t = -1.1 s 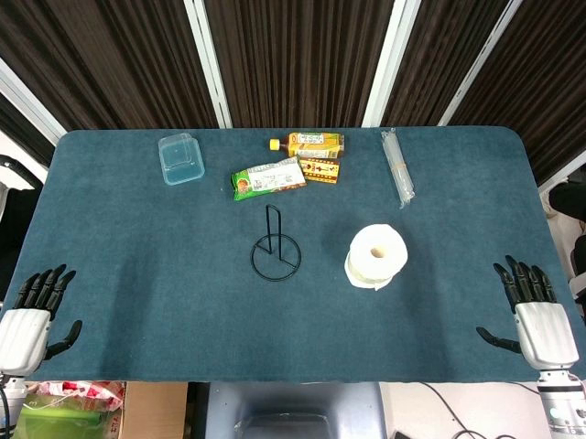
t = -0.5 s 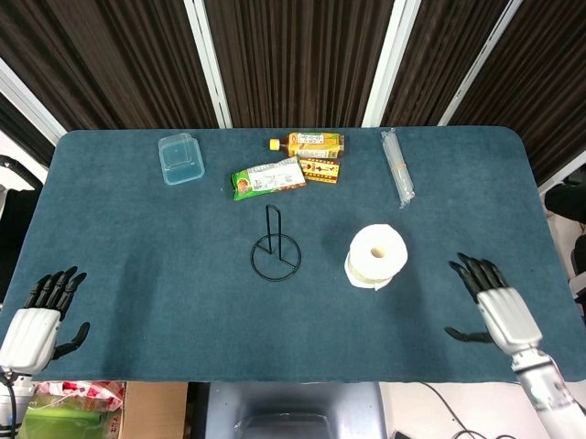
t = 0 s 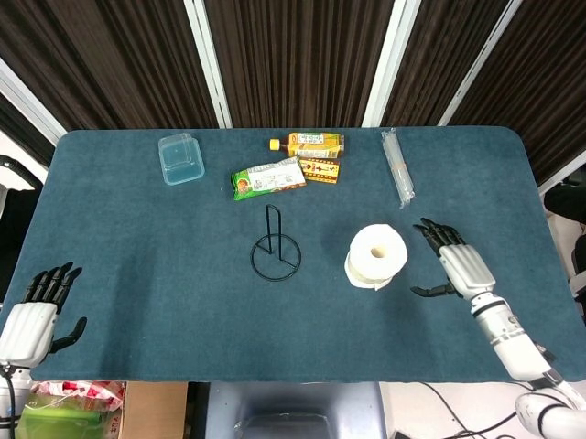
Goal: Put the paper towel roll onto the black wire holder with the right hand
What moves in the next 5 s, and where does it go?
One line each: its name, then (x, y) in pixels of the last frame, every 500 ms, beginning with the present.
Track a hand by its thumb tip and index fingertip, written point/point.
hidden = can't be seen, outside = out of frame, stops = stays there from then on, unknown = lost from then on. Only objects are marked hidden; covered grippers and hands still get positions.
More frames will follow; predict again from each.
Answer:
white paper towel roll: (375, 256) (375, 256) (375, 256) (375, 255) (372, 245) (349, 208) (295, 184) (278, 192) (268, 203) (269, 222) (274, 256)
right robot hand: (411, 289)/(414, 225) (394, 283)/(394, 223) (379, 278)/(380, 221) (371, 274)/(374, 221) (368, 263)/(374, 213) (344, 232)/(350, 169) (288, 208)/(294, 140) (269, 213)/(275, 149) (259, 222)/(266, 162) (261, 236)/(265, 170) (296, 241)/(294, 162)

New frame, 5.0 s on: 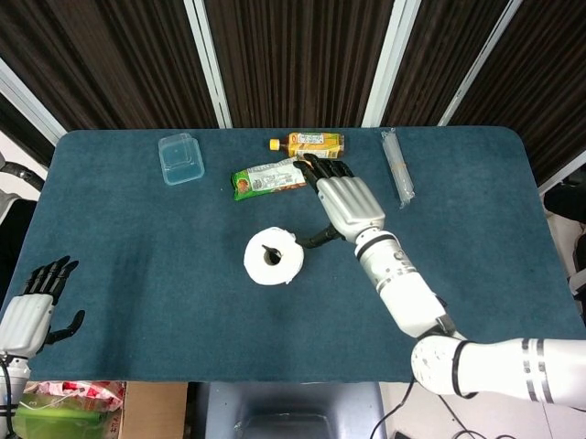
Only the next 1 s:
right robot hand: (296, 241)/(294, 162) (376, 280)/(385, 209) (456, 320)/(477, 256)

